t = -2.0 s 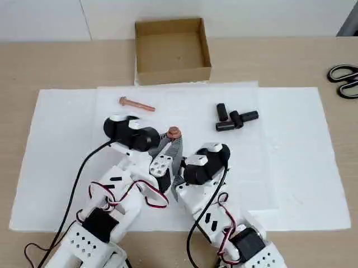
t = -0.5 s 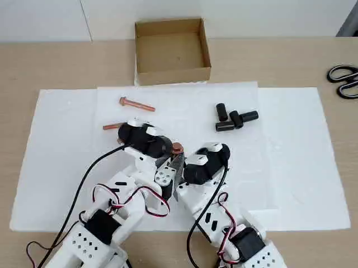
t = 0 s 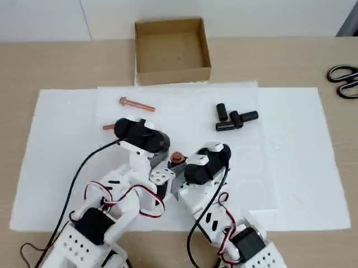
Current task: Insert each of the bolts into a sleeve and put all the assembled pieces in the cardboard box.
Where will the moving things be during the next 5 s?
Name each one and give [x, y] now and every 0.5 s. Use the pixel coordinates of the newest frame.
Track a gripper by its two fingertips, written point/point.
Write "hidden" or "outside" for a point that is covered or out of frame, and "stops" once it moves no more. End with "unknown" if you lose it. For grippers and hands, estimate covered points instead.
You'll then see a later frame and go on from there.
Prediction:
copper bolt: [177, 162] [189, 156] [222, 125] hidden hidden hidden hidden hidden [205, 66] stops
black sleeve: [177, 164] [189, 158] [222, 127] hidden hidden hidden hidden [200, 65] stops
left gripper: [163, 152]/[186, 166] [98, 143]/[125, 147] [79, 148]/[108, 149] [77, 150]/[106, 151] stops
right gripper: [173, 169]/[183, 160] [183, 158]/[195, 153] [215, 127]/[228, 124] [213, 49]/[225, 45] [197, 44]/[209, 40] [190, 60]/[201, 57] [186, 59]/[204, 55] [192, 36]/[214, 31] [209, 34]/[233, 30] [234, 30]/[260, 30] [233, 60]/[258, 60]

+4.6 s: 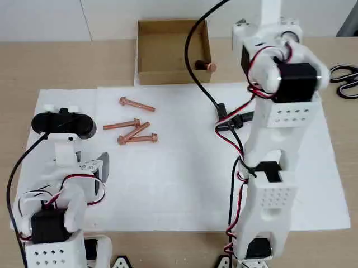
black sleeve: [222, 112] [222, 112] [222, 112] hidden hidden hidden [225, 111] [243, 113] [240, 132] [238, 152] [235, 165]
black sleeve: [249, 116] hidden hidden hidden hidden hidden [257, 137] [261, 136] hidden hidden hidden
right gripper: [239, 29]/[266, 29] [232, 68]/[256, 68] [225, 101]/[247, 101] [223, 107]/[242, 107] [220, 114]/[238, 112] [217, 117]/[233, 116] [221, 111]/[232, 110] [237, 112]/[249, 112] [235, 131]/[247, 130] [232, 150]/[244, 149] [229, 163]/[241, 161]

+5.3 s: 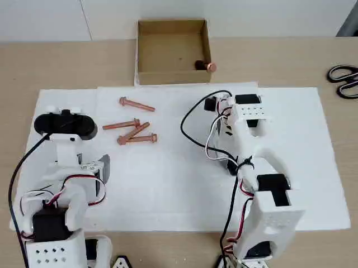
black sleeve: [233, 167] [230, 169] [230, 169] [231, 169] [232, 170] [235, 168] [238, 158] [240, 148] stops
left gripper: [79, 154]/[108, 155] [79, 154]/[108, 155] [79, 154]/[108, 155] [79, 154]/[108, 155] [79, 154]/[108, 155] [79, 154]/[108, 155] [79, 150]/[107, 151] [84, 133]/[111, 135] [95, 110]/[118, 115] [98, 113]/[114, 126] [109, 114]/[124, 127]
right gripper: [226, 165]/[239, 162] [224, 167]/[237, 164] [224, 167]/[237, 164] [225, 168]/[238, 165] [226, 169]/[239, 166] [229, 166]/[242, 164] [231, 156]/[244, 154] [234, 146]/[247, 144] stops

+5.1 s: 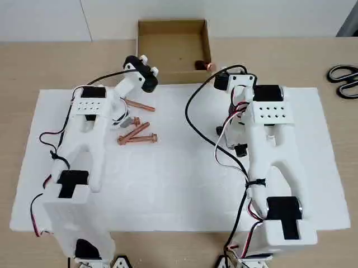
copper bolt: [122, 125] [123, 123] [123, 123] hidden [113, 105] [89, 94] hidden [88, 108] [104, 100] [119, 96] [139, 106]
black sleeve: [241, 150] [241, 150] [241, 151] [241, 151] [241, 151] hidden hidden hidden [218, 132] [194, 143] [185, 149]
left gripper: [109, 114]/[124, 127] [112, 117]/[125, 130] [116, 121]/[123, 130] [116, 125]/[120, 133] [109, 102]/[116, 107] [86, 94]/[95, 97] [86, 102]/[97, 105] [84, 106]/[95, 107] [99, 100]/[111, 99] [114, 97]/[126, 95] [134, 106]/[146, 105]
right gripper: [234, 148]/[247, 146] [234, 148]/[247, 146] [234, 150]/[247, 147] [234, 150]/[247, 147] [234, 150]/[247, 147] [225, 136]/[238, 132] [232, 129]/[244, 125] [229, 127]/[242, 123] [211, 133]/[224, 128] [187, 145]/[200, 140] [180, 152]/[191, 144]

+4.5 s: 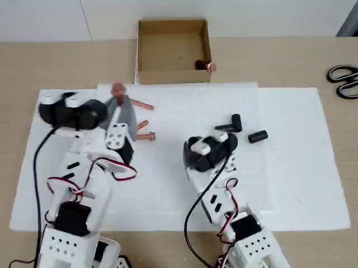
copper bolt: [119, 96] [139, 106] [160, 117] [168, 122] [169, 124] [170, 128] [170, 134] [171, 139] [172, 146] [173, 152] [194, 141]
black sleeve: [194, 143] [185, 149] [176, 155] [173, 157] hidden hidden hidden hidden hidden [173, 155] [193, 143]
left gripper: [114, 97]/[126, 95] [134, 106]/[146, 105] [154, 115]/[166, 115] [163, 120]/[174, 120] [164, 123]/[176, 123] [165, 127]/[177, 127] [165, 131]/[177, 132] [165, 135]/[178, 138] [164, 139]/[181, 145] [163, 143]/[184, 152] [137, 144]/[160, 149]
right gripper: [187, 145]/[200, 140] [180, 152]/[191, 144] [172, 159]/[182, 149] [169, 161]/[178, 151] [169, 161]/[179, 151] [170, 160]/[180, 150] [170, 159]/[180, 149] [171, 159]/[181, 149] [171, 159]/[181, 149] [171, 159]/[181, 149] [189, 145]/[201, 137]

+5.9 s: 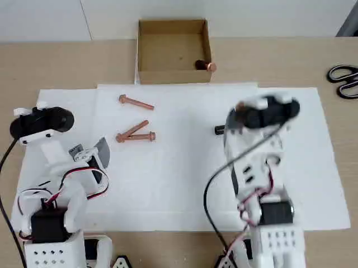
copper bolt: [241, 113] hidden hidden hidden hidden hidden [192, 58] stops
black sleeve: [240, 116] hidden hidden hidden hidden hidden [192, 59] stops
right gripper: [233, 113]/[246, 111] [205, 64]/[218, 61] [187, 46]/[199, 43] [184, 52]/[197, 49] [183, 38]/[200, 34] [182, 24]/[203, 19] [228, 13]/[253, 9] [271, 13]/[299, 14] [271, 63]/[297, 66] [262, 109]/[286, 116] [251, 125]/[270, 138]

